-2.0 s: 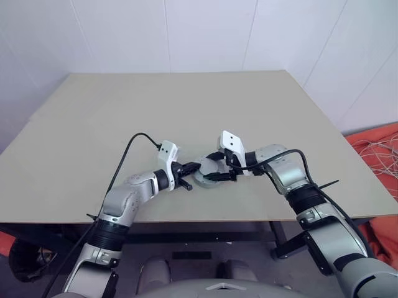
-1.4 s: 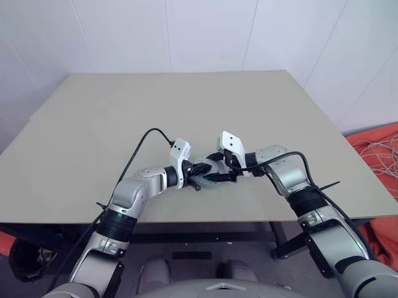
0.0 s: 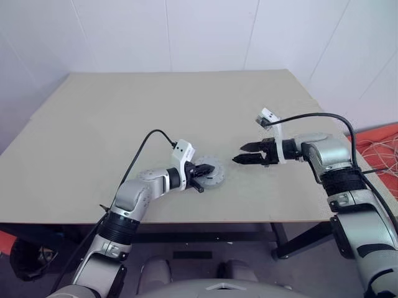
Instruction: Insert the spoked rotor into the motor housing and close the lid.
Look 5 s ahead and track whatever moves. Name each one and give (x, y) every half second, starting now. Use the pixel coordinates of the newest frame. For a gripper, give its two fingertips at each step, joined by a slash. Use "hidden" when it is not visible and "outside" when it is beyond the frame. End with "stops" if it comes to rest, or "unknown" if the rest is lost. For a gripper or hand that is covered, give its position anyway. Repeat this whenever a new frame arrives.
gray motor housing with lid: (209, 172) (211, 172) (211, 172) (211, 172) (207, 172) (203, 171) (203, 171) (202, 171) (200, 167) (192, 152) (185, 142)
left gripper: (215, 168)/(208, 175) (216, 168)/(209, 175) (216, 168)/(210, 176) (215, 168)/(209, 176) (212, 166)/(206, 174) (210, 163)/(204, 173) (207, 163)/(201, 172) (204, 163)/(198, 172) (190, 153)/(187, 159) (169, 178)/(168, 184) (167, 159)/(168, 173)
right gripper: (232, 160)/(239, 148) (225, 165)/(229, 162) (218, 170)/(223, 170) (216, 171)/(226, 176) (211, 165)/(220, 176) (211, 170)/(215, 176) (211, 170)/(215, 176) (211, 169)/(215, 175) (209, 166)/(213, 173) (202, 153)/(206, 160) (197, 142)/(201, 150)

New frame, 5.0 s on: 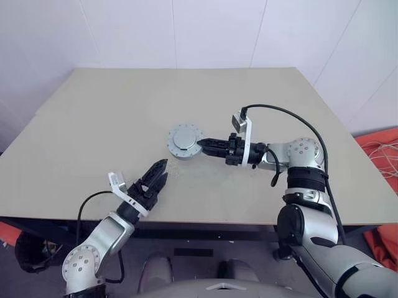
gray motor housing with lid: (185, 142) (185, 147) (183, 152) (178, 155) (175, 156) (155, 150) (126, 152) (102, 164) (101, 168) (103, 170) (105, 171)
left gripper: (167, 159)/(168, 173) (173, 146)/(177, 163) (182, 143)/(183, 159) (181, 147)/(181, 161) (177, 148)/(177, 162) (158, 143)/(157, 158) (127, 145)/(129, 159) (104, 155)/(106, 168) (103, 159)/(106, 172) (112, 168)/(112, 185) (121, 176)/(119, 197)
right gripper: (197, 142)/(201, 150) (196, 147)/(200, 156) (194, 152)/(198, 160) (194, 151)/(199, 160) (198, 144)/(203, 155) (202, 140)/(206, 148) (201, 144)/(207, 146) (199, 150)/(210, 145) (198, 152)/(210, 146) (198, 154)/(209, 147) (197, 155)/(208, 148)

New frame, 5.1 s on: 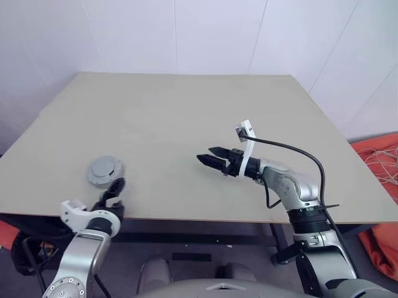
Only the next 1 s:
left gripper: (123, 178)/(121, 200) (138, 169)/(145, 184) (137, 163)/(158, 171)
right gripper: (197, 156)/(208, 148) (201, 162)/(213, 152) (208, 170)/(222, 155)

